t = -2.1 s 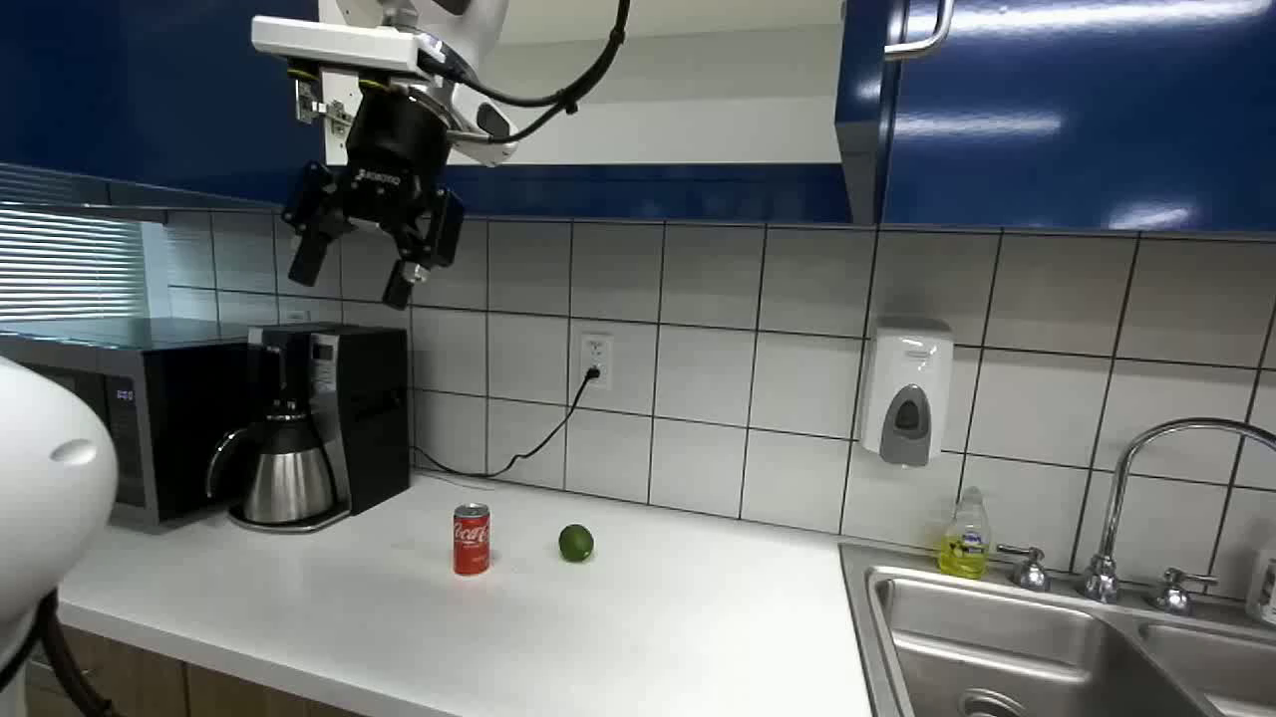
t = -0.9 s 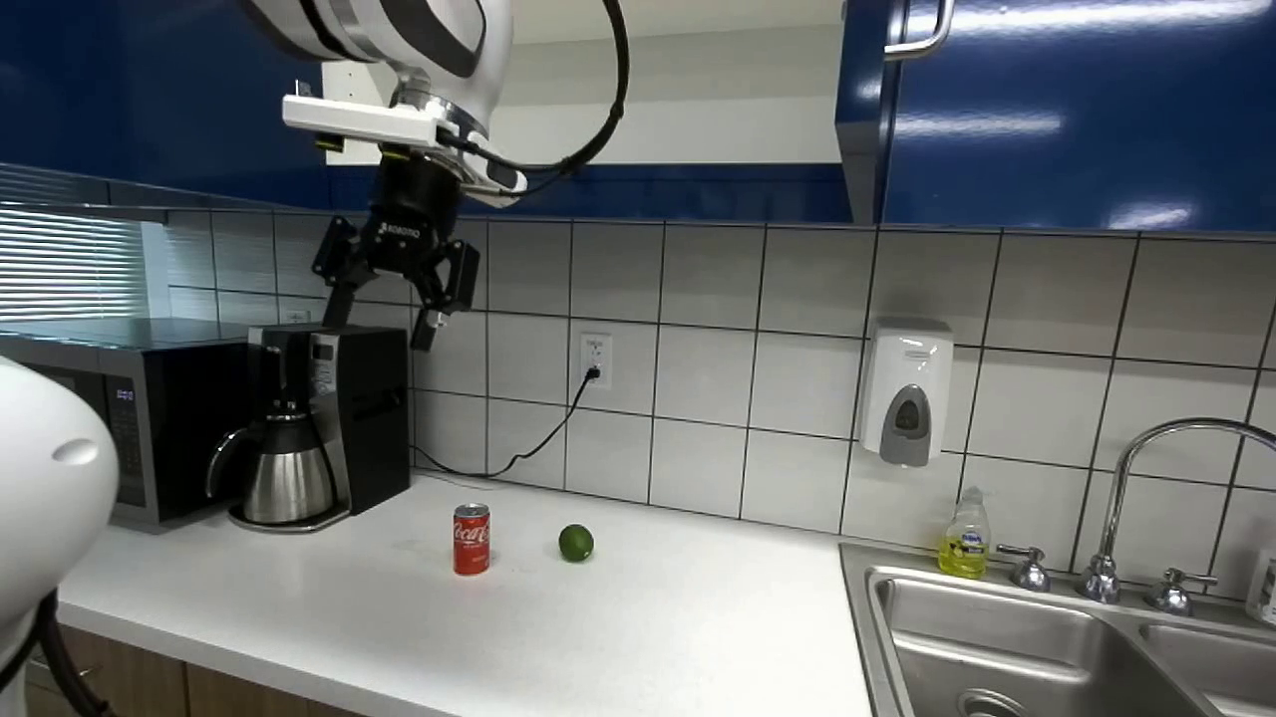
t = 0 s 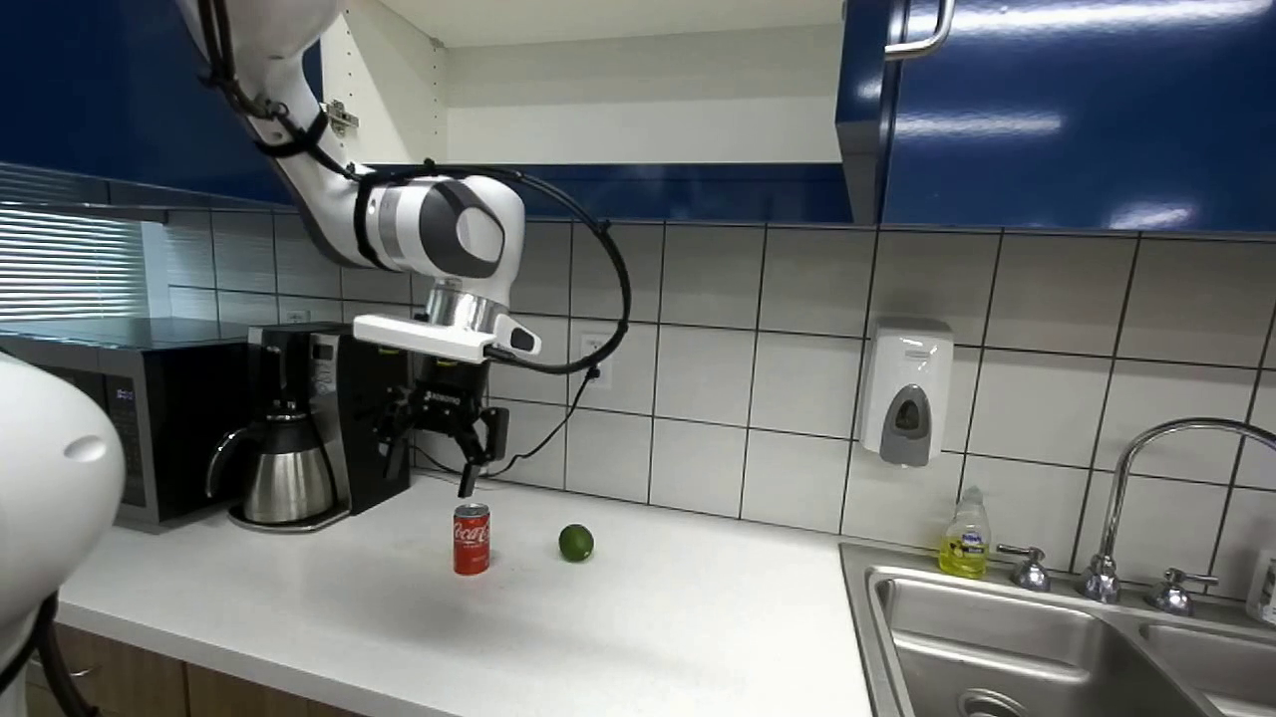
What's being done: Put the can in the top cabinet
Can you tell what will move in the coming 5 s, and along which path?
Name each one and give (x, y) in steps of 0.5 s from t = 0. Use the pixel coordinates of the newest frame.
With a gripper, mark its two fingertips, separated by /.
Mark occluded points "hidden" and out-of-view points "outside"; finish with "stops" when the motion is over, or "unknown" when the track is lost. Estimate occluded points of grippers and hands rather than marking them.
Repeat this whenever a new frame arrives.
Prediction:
red Coca-Cola can: (471, 540) (471, 540) (471, 540) (471, 540) (471, 540) (471, 540) (471, 540) (471, 540) (478, 542) (487, 520) (473, 488)
gripper: (465, 496)/(393, 481) (473, 559)/(405, 549) (471, 576)/(407, 570) (482, 554)/(424, 550) (489, 544)/(435, 539) (490, 536)/(438, 531) (493, 530)/(443, 525) (488, 531)/(455, 528) (498, 533)/(465, 528) (509, 512)/(476, 506) (496, 483)/(461, 477)

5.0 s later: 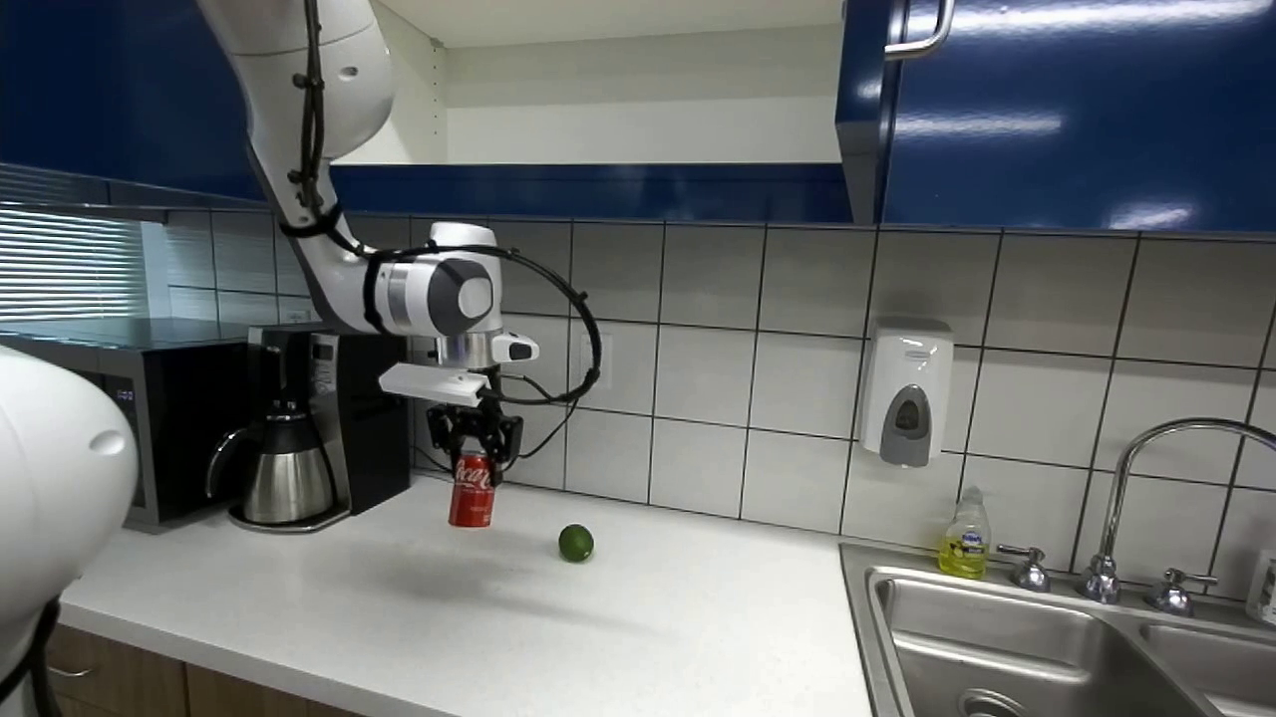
red Coca-Cola can: (473, 488) (448, 385) (423, 283) (414, 187) (424, 132) (437, 89) (460, 98) (478, 109) (488, 118) (494, 124) (498, 127)
gripper: (496, 483)/(461, 477) (473, 400)/(434, 396) (452, 279)/(411, 276) (434, 165)/(392, 162) (439, 90)/(399, 86) (463, 85)/(428, 82) (486, 95)/(454, 92) (498, 105)/(467, 103) (509, 121)/(479, 119) (515, 123)/(485, 121) (523, 123)/(481, 121)

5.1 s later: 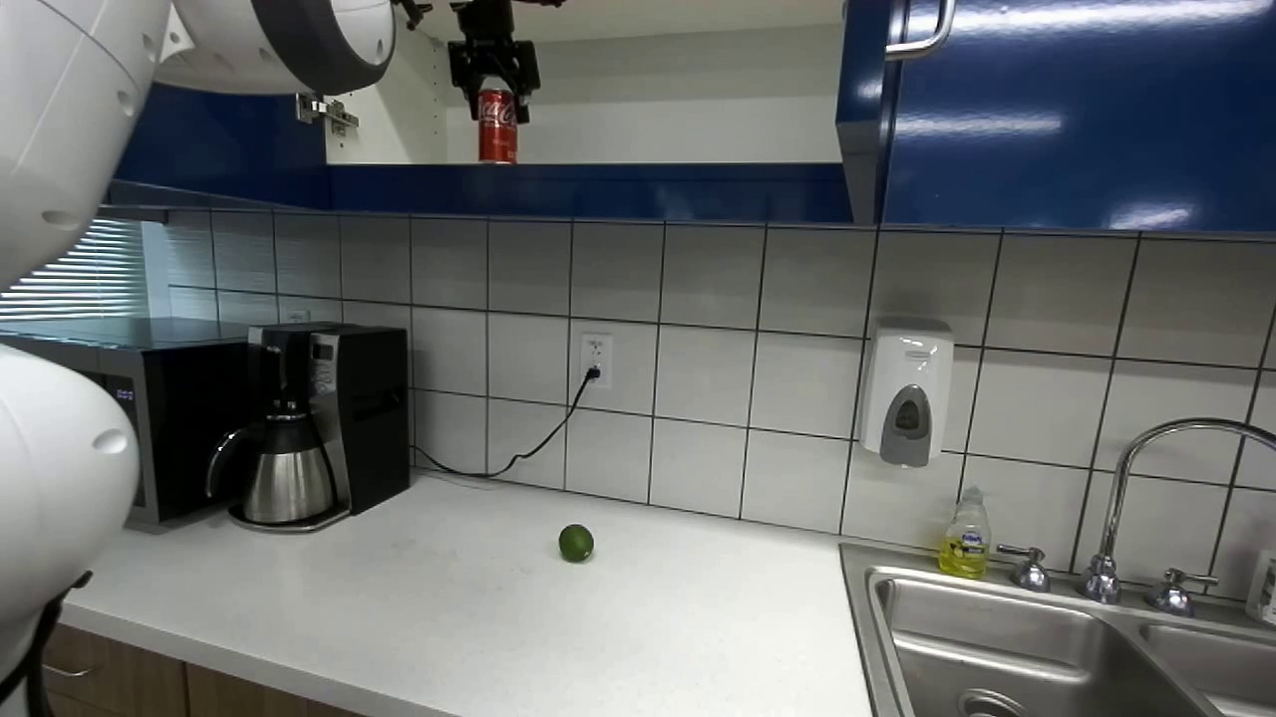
gripper: (524, 124)/(481, 121) (524, 125)/(481, 123) (523, 118)/(480, 115) (521, 104)/(476, 103) (516, 85)/(470, 85) (494, 68)/(445, 67) (462, 29)/(408, 29) outside outside (373, 37)/(304, 39) (376, 140)/(303, 136)

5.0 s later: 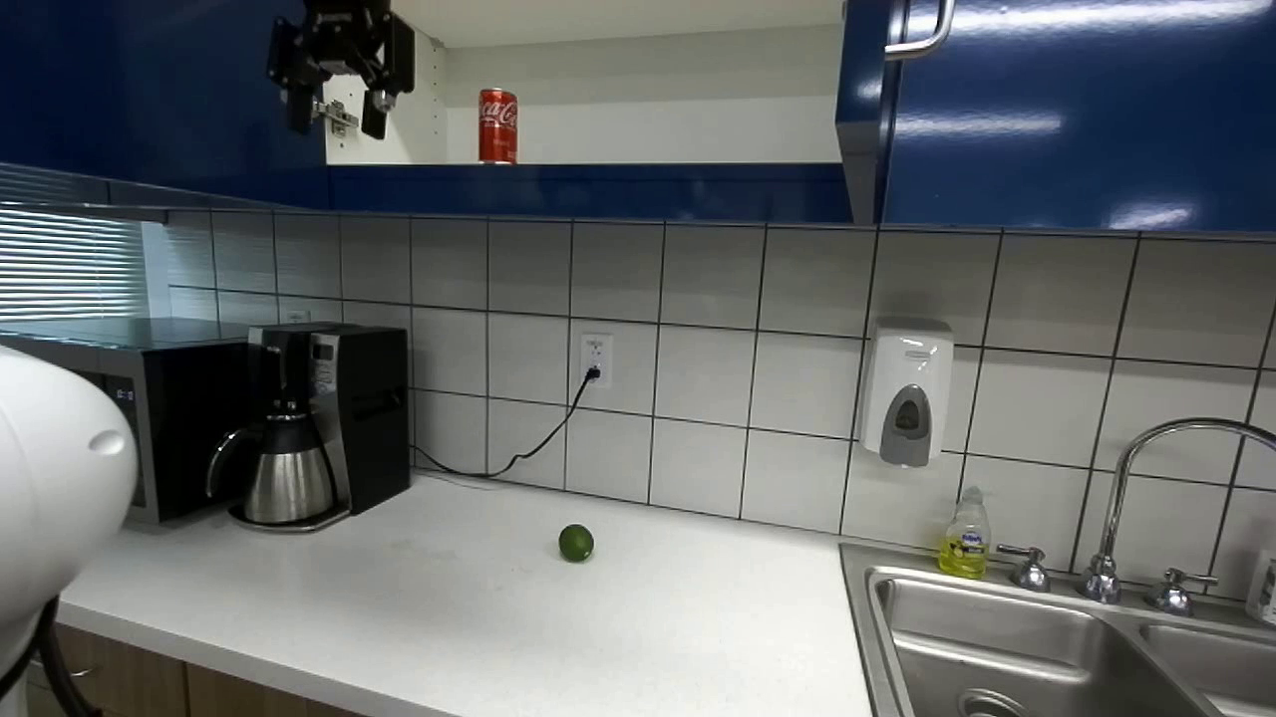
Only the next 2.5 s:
gripper: (376, 140)/(303, 136) (369, 265)/(293, 256) (373, 316)/(298, 306) (375, 326)/(299, 316) stops

